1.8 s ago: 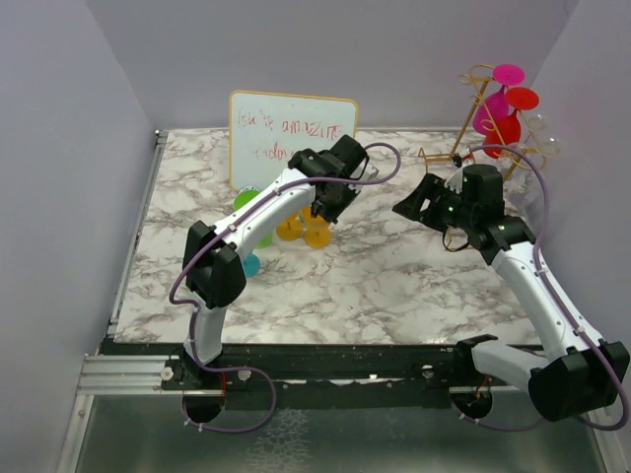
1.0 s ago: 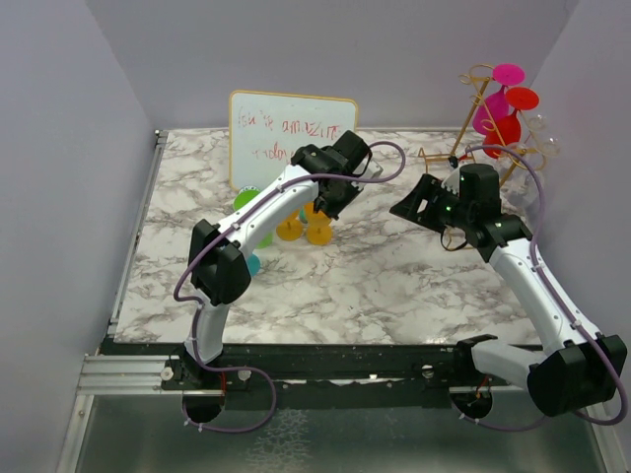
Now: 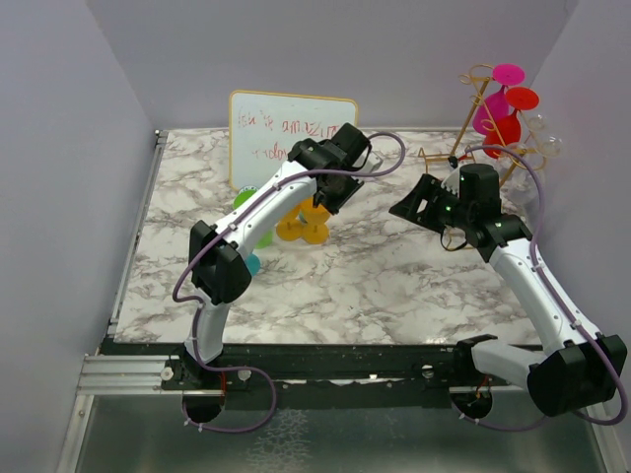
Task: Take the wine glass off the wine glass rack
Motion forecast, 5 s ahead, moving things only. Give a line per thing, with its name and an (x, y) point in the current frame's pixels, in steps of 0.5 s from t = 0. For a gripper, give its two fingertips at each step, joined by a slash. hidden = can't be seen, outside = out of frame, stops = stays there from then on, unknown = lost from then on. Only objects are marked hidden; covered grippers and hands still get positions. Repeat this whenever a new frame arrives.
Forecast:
robot's left gripper: (328, 207)/(333, 212) (327, 213)/(328, 214) (328, 213)/(328, 213) (325, 211)/(330, 216) (321, 199)/(341, 216) (313, 190)/(344, 210) (314, 186)/(346, 205) (311, 189)/(344, 207) stops
robot's right gripper: (392, 209)/(410, 217) (392, 208)/(410, 216) (392, 208)/(410, 216) (392, 209)/(411, 216) (390, 224)/(408, 232) (407, 235)/(429, 242) (421, 242)/(450, 249) (427, 229)/(459, 230) (423, 228)/(454, 228) (416, 229)/(446, 229) (402, 224)/(429, 223)

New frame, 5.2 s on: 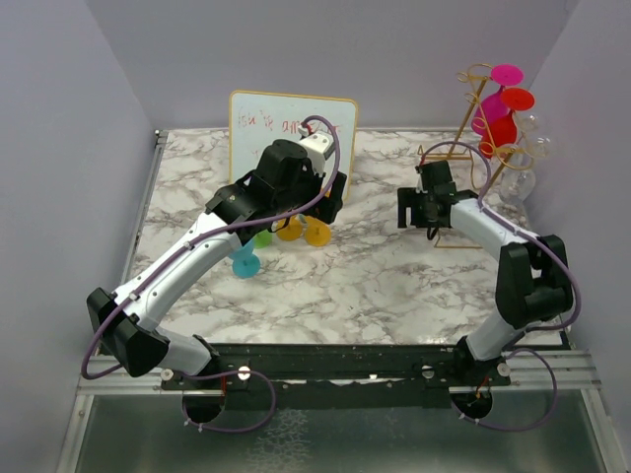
gold wire glass rack: (474, 162) (474, 162) (471, 162) (464, 162) (449, 162) (442, 163) stops
clear wine glass: (522, 175) (521, 176) (516, 177) (505, 179) (479, 181) (471, 181) (470, 181) (470, 181) (470, 181) hidden (470, 181)
robot's left gripper: (307, 187)/(341, 204) (305, 185)/(339, 201) (302, 183)/(337, 199) (291, 177)/(328, 191) (288, 179)/(325, 193) (284, 178)/(322, 192) (276, 173)/(316, 185) (272, 169)/(312, 179) (309, 169)/(344, 185) (333, 180)/(363, 197) (331, 180)/(361, 198)
robot's right gripper: (401, 223)/(429, 223) (416, 225)/(447, 225) (411, 230)/(441, 229) (400, 230)/(428, 229) (371, 227)/(398, 224) (357, 222)/(384, 216) (353, 218)/(380, 208) (348, 211)/(376, 200) (377, 214)/(407, 206) (421, 155)/(463, 156) (479, 128)/(517, 143)

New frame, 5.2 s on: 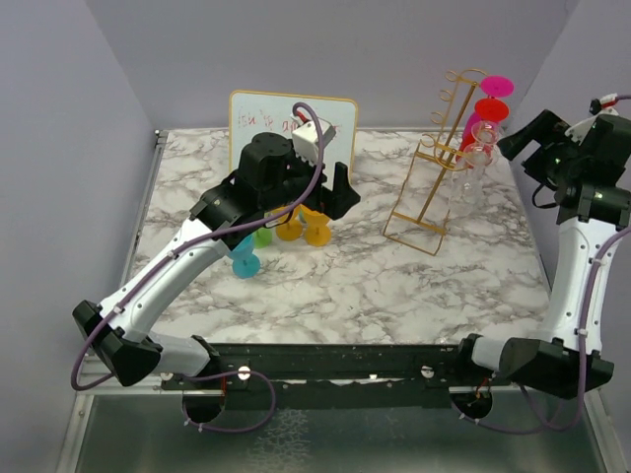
robot's right gripper: (499, 142)/(528, 162) (486, 151)/(502, 167) (487, 152)/(493, 163) (488, 156)/(490, 159) (489, 156)/(490, 157) (490, 158)/(491, 160) (489, 160)/(490, 164) (493, 162)/(494, 165) stops

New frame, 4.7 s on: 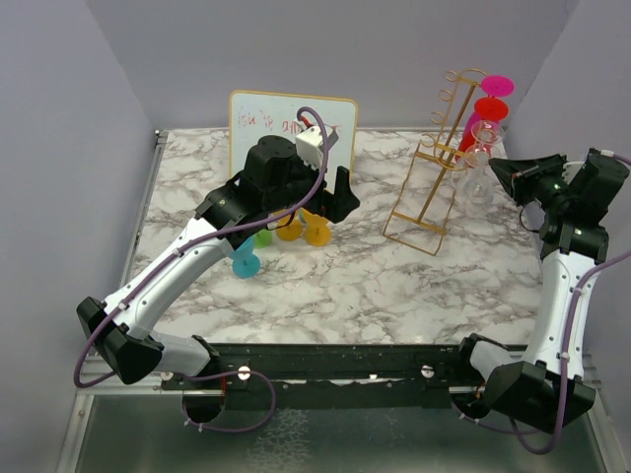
clear wine glass: (476, 186) (476, 186) (479, 183) (488, 180) (498, 187) (489, 207) (442, 239) (406, 261) (398, 265) stops
robot's left gripper: (329, 184)/(359, 202) (329, 185)/(359, 202) (329, 185)/(359, 202) (327, 188)/(358, 205) (328, 189)/(359, 206) (330, 194)/(360, 211) (324, 232)/(349, 246) (337, 253)/(353, 261) (378, 260)/(388, 268) (383, 261)/(388, 266) (388, 261)/(389, 262)
robot's right gripper: (494, 161)/(494, 162) (494, 161)/(494, 162) (497, 158)/(497, 159) (503, 157)/(503, 158) (514, 159)/(514, 160) (497, 184)/(497, 185) (441, 229)/(441, 229) (414, 254)/(414, 254) (410, 260)/(410, 260) stops

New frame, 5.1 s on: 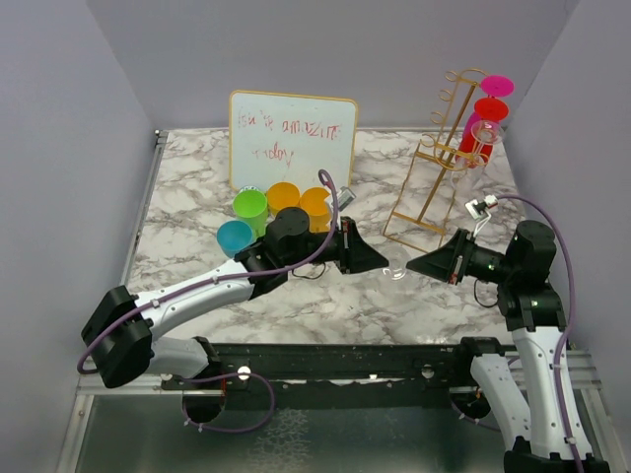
clear wine glass: (395, 263) (395, 261) (393, 262) (390, 261) (386, 260) (382, 260) (377, 263) (373, 266) (362, 260) (355, 256) (353, 253)
robot's left gripper: (389, 261)/(389, 262) (389, 261)/(389, 261) (389, 264)/(389, 264) (388, 264)/(388, 264) (387, 265)/(387, 265) (380, 266)/(380, 266) (373, 271)/(373, 271) (366, 290)/(366, 290) (357, 294)/(357, 294) (346, 301)/(346, 301) (343, 296)/(343, 296)
robot's right gripper: (408, 262)/(408, 262) (407, 262)/(408, 262) (406, 261)/(408, 260) (404, 266)/(405, 265) (403, 266)/(404, 265) (403, 268)/(404, 266) (405, 257)/(413, 251) (408, 236)/(421, 229) (370, 225)/(388, 214) (346, 220)/(365, 210) (343, 222)/(353, 213)

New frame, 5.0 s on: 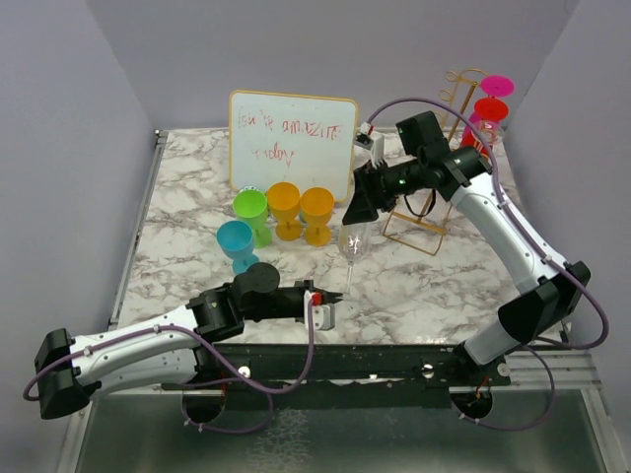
clear wine glass: (353, 253) (349, 248) (348, 246) (350, 246) (348, 245) (347, 245) (347, 245) (348, 243) (353, 237) (353, 241) (330, 254)
robot's left gripper: (343, 297)/(343, 297) (337, 293)/(337, 293) (335, 290)/(335, 290) (332, 290)/(332, 290) (327, 289)/(327, 289) (325, 286)/(325, 287) (324, 280)/(323, 290) (324, 274)/(323, 295) (321, 267)/(323, 305) (298, 221)/(328, 251) (228, 183)/(267, 185)
robot's right gripper: (343, 222)/(353, 213) (341, 219)/(349, 211) (342, 216)/(346, 213) (346, 220)/(348, 217) (345, 224)/(347, 221) (348, 225)/(349, 225) (349, 228)/(349, 228) (349, 228)/(349, 227) (353, 218)/(354, 218) (351, 228)/(351, 228) (323, 248)/(324, 247)

